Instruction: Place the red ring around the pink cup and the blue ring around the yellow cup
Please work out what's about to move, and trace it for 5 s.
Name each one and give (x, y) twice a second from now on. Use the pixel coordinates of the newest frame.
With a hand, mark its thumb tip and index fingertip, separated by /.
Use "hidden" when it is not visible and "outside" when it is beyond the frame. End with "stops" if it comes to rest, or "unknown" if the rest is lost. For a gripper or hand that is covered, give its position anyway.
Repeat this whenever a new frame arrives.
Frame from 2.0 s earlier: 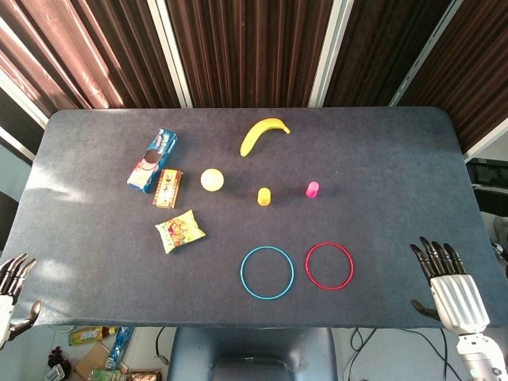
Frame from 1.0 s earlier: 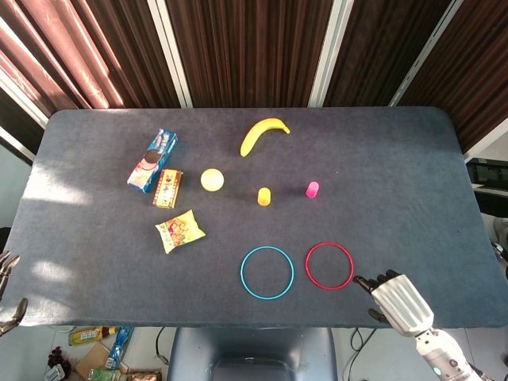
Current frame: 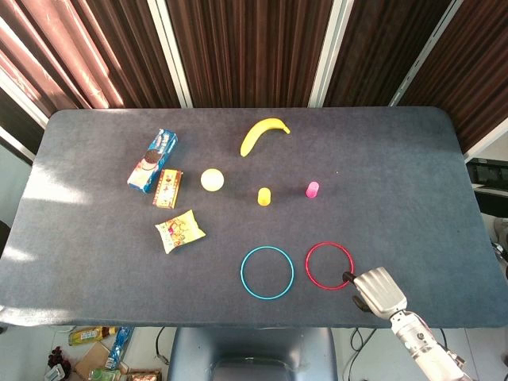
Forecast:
red ring: (329, 266) (329, 266) (329, 266) (330, 266) (330, 267) (336, 261) (325, 237) (309, 204) (313, 191) (324, 194) (327, 190)
right hand: (354, 298)/(344, 280) (347, 291)/(341, 278) (343, 292)/(338, 282) (342, 291)/(337, 284) (342, 290)/(339, 285) (341, 286)/(340, 281) (330, 263)/(328, 259) (313, 229)/(312, 225) (313, 215)/(313, 211) (315, 212)/(316, 208) (318, 212)/(319, 208)

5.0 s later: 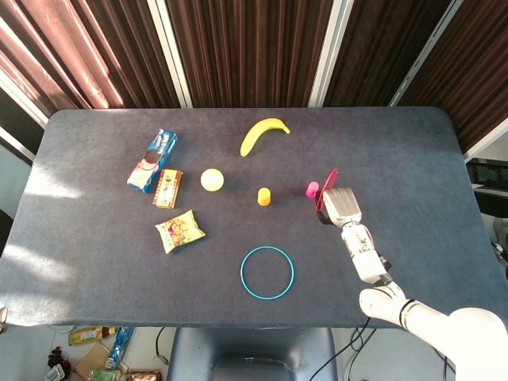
red ring: (327, 190) (299, 198) stops
blue ring: (267, 272) (267, 272) (267, 272) (267, 272) (267, 272) (267, 272) (267, 272) (267, 272) (267, 273) (277, 272) (289, 262)
right hand: (318, 212)/(319, 208) (318, 215)/(318, 210) (312, 228)/(310, 217) (305, 282)/(300, 272) (299, 296)/(295, 291) (291, 298)/(287, 293) (291, 297)/(287, 291) (290, 295)/(286, 288) (289, 293)/(285, 287) (289, 292)/(287, 287) (287, 283)/(285, 278)

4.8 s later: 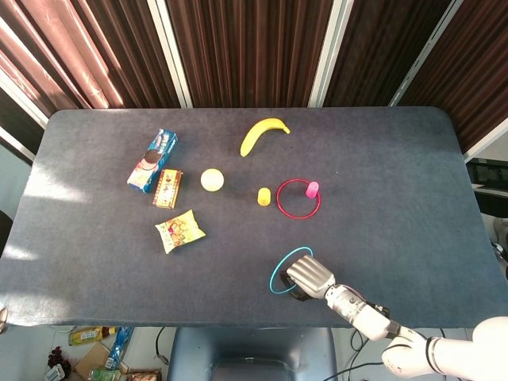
blue ring: (291, 270) (287, 249) (273, 218) (261, 209) (265, 203) (270, 201) (273, 203) (269, 206) stops
right hand: (290, 291)/(288, 287) (283, 271)/(281, 266) (269, 241)/(268, 236) (258, 234)/(258, 229) (260, 229)/(260, 224) (261, 227)/(262, 222) (260, 227)/(263, 222) (260, 229)/(261, 221) (258, 238)/(257, 225) (279, 243)/(272, 227) (311, 236)/(301, 218)

